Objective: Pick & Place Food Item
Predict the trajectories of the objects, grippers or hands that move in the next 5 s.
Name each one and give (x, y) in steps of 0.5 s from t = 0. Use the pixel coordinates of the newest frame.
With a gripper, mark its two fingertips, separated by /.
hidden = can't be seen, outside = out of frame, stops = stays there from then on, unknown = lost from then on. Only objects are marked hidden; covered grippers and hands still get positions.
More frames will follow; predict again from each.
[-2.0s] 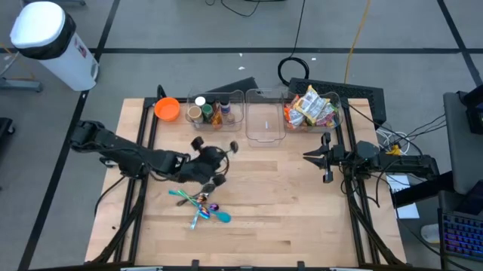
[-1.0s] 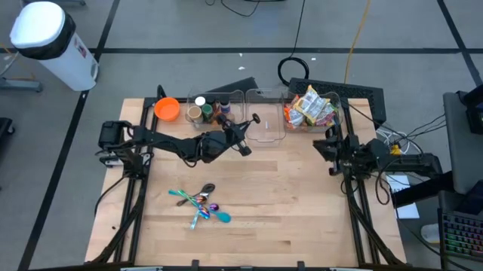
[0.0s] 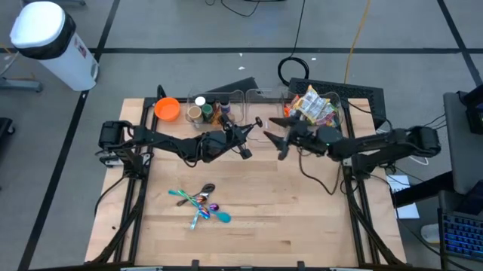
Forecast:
silver spoon: (248, 128) (249, 127) (251, 128) (257, 125) (256, 125) (256, 128) (254, 132) (255, 134) (262, 133) stops
robot's left gripper: (252, 124)/(252, 125) (250, 124)/(251, 125) (254, 130)/(256, 134) (233, 122)/(240, 135) (233, 119)/(240, 132) (234, 120)/(240, 132) (233, 120)/(240, 132) (233, 120)/(240, 132) (220, 137)/(225, 151) (211, 182)/(211, 196) (194, 210)/(198, 222)
robot's right gripper: (266, 130)/(271, 118) (260, 120)/(265, 113) (262, 116)/(262, 116) (265, 98)/(265, 98) (258, 104)/(258, 104) (257, 109)/(257, 109) (252, 112)/(253, 112) (251, 111)/(255, 104) (269, 140)/(270, 127) (275, 173)/(275, 162) (277, 172)/(276, 160)

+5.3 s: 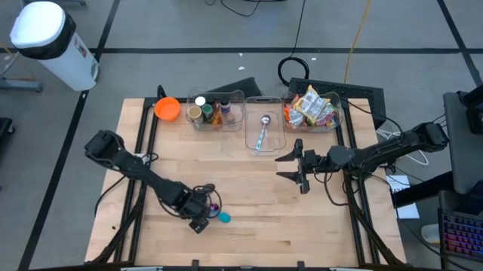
silver spoon: hidden hidden (213, 208) (218, 204) (223, 199) (226, 187) (227, 169) (228, 150) (241, 142) (246, 140) (250, 140)
large iridescent spoon: hidden hidden hidden hidden (220, 195) (222, 191) (225, 183) (228, 178) stops
robot's left gripper: (190, 213)/(198, 223) (191, 219)/(193, 222) (193, 220)/(193, 221) (202, 220)/(202, 221) (211, 215)/(211, 216) (213, 208)/(213, 208) (211, 198)/(212, 199) (226, 155)/(227, 156) (238, 139)/(239, 140) (243, 139)/(244, 140) (244, 139)/(245, 140)
robot's right gripper: (277, 171)/(276, 159) (277, 171)/(276, 160) (277, 171)/(276, 160) (277, 171)/(276, 160) (277, 171)/(276, 160) (277, 171)/(276, 160) (277, 171)/(276, 160) (274, 167)/(274, 155) (265, 150)/(268, 139) (262, 139)/(266, 129) (257, 133)/(262, 125)

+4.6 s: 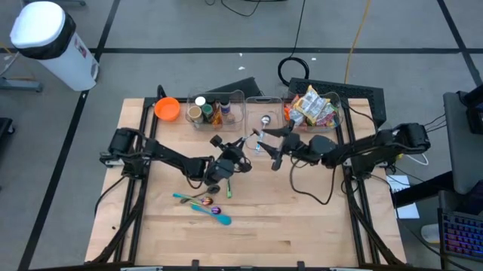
silver spoon: (246, 139) (251, 141) (256, 142) (261, 139) (265, 134) (269, 129) (272, 130) stops
robot's left gripper: (242, 138)/(243, 139) (244, 139)/(245, 140) (249, 144)/(250, 146) (254, 148)/(258, 155) (238, 140)/(244, 150) (222, 132)/(227, 142) (225, 138)/(229, 149) stops
robot's right gripper: (259, 140)/(263, 129) (258, 132)/(262, 124) (260, 129)/(260, 128) (259, 132)/(259, 132) (259, 131)/(259, 131) (263, 113)/(263, 113) (270, 120)/(270, 120) (272, 125)/(272, 124) (270, 126)/(271, 121) (269, 123)/(272, 114) (262, 133)/(264, 120)

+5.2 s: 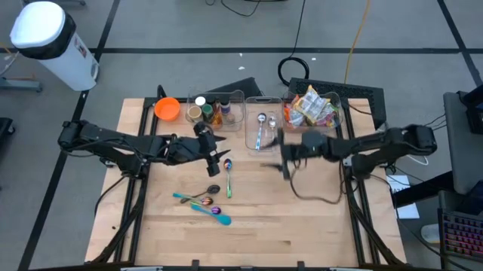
robot's left gripper: (227, 138)/(231, 149) (228, 138)/(233, 147) (230, 160)/(233, 170) (225, 174)/(230, 181) (215, 169)/(223, 173) (223, 169)/(230, 173) (225, 168)/(233, 172) (225, 169)/(229, 171) (226, 171)/(226, 171) (230, 172)/(230, 172) (246, 182)/(246, 183)
robot's right gripper: (260, 160)/(259, 146) (262, 182)/(259, 167) stops

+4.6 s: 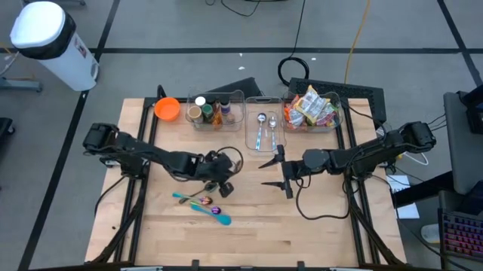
large iridescent spoon: (227, 175) (238, 180) (242, 181) (242, 181) (242, 180) (243, 179) (247, 177) (254, 177) (264, 160) (263, 141) (258, 127)
robot's left gripper: (234, 173)/(234, 173) (247, 182)/(247, 182) (251, 182)/(251, 182) (251, 182)/(251, 182) (251, 180)/(251, 181) (252, 175)/(252, 180) (248, 168)/(249, 184) (242, 156)/(243, 175) (240, 138)/(242, 155) (228, 119)/(234, 134) (225, 124)/(229, 137)
robot's right gripper: (262, 181)/(260, 167) (261, 179)/(259, 165) (257, 178)/(255, 165) (255, 178)/(253, 170) (255, 177)/(255, 176) (255, 177)/(255, 177) (255, 176)/(255, 176) (263, 177)/(263, 176) (275, 163)/(275, 163) (269, 142)/(269, 142) (257, 125)/(257, 125)

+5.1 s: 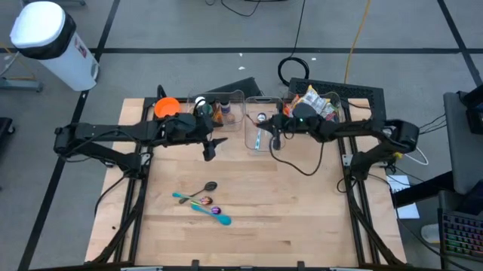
large iridescent spoon: (257, 124) (259, 120) (259, 123) (259, 123) (257, 124) (256, 126) (254, 127) (253, 130) stops
robot's left gripper: (224, 124)/(228, 137) (223, 126)/(227, 139) (223, 126)/(227, 138) (223, 126)/(227, 138) (223, 126)/(227, 138) (223, 126)/(227, 138) (223, 126)/(227, 138) (223, 126)/(227, 138) (223, 127)/(227, 139) (211, 149)/(214, 159) (203, 175)/(206, 186)
robot's right gripper: (256, 123)/(256, 123) (258, 119)/(258, 119) (257, 121)/(257, 121) (258, 121)/(258, 121) (256, 123)/(256, 123) (255, 123)/(255, 123) (255, 125)/(256, 121) (255, 129)/(256, 122) (258, 127)/(259, 119) (259, 135)/(259, 126) (259, 134)/(259, 126)

